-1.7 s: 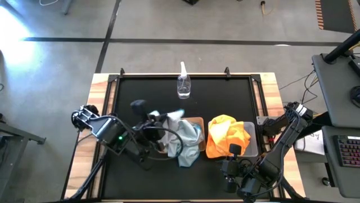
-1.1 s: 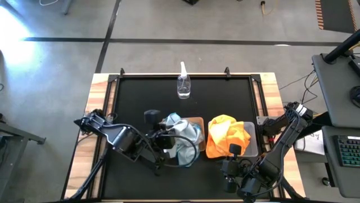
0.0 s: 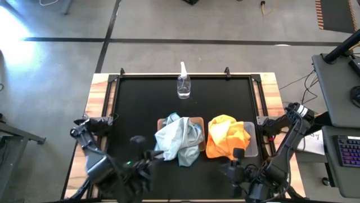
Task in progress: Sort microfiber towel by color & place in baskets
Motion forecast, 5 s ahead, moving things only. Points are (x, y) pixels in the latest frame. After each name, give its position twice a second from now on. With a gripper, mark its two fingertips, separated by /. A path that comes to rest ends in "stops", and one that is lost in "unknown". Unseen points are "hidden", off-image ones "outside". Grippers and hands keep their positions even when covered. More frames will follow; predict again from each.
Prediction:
left gripper: (164, 151)/(164, 158) (157, 156)/(159, 161) (146, 148)/(148, 153) (140, 148)/(142, 153) (141, 159)/(141, 164) (143, 163)/(142, 168) stops
right gripper: (220, 165)/(220, 171) (220, 164)/(220, 169) (222, 161)/(222, 166) (225, 162)/(225, 167) (231, 168)/(233, 173) (233, 166)/(236, 170) (235, 159)/(239, 163) (236, 155)/(239, 159) (237, 151)/(240, 155) (246, 141)/(248, 145) (240, 139)/(242, 143)

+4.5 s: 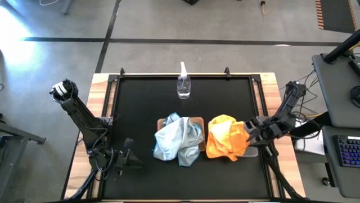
left gripper: (143, 162)/(142, 167) (143, 162)/(142, 167) (144, 160)/(142, 165) (144, 159)/(142, 163) (144, 158)/(142, 162) (144, 158)/(142, 162) (142, 155)/(140, 160) (139, 151)/(137, 155) (139, 143)/(138, 148) (139, 128)/(139, 133) (136, 112)/(138, 117)
right gripper: (246, 141)/(248, 145) (240, 139)/(242, 143) (238, 138)/(240, 142) stops

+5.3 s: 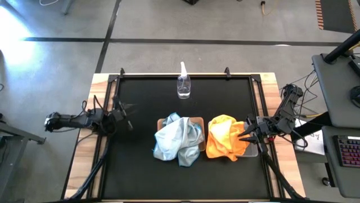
left gripper: (133, 105)/(136, 110) (127, 96)/(131, 100) (129, 96)/(133, 100) (131, 96)/(135, 100) (133, 96)/(137, 101) stops
right gripper: (237, 136)/(238, 140) (237, 136)/(238, 140) (237, 136)/(238, 140) (237, 136)/(238, 140) (236, 138)/(237, 142) (234, 135)/(235, 139) (232, 135)/(233, 139) (234, 143)/(236, 146) (235, 147)/(237, 150) stops

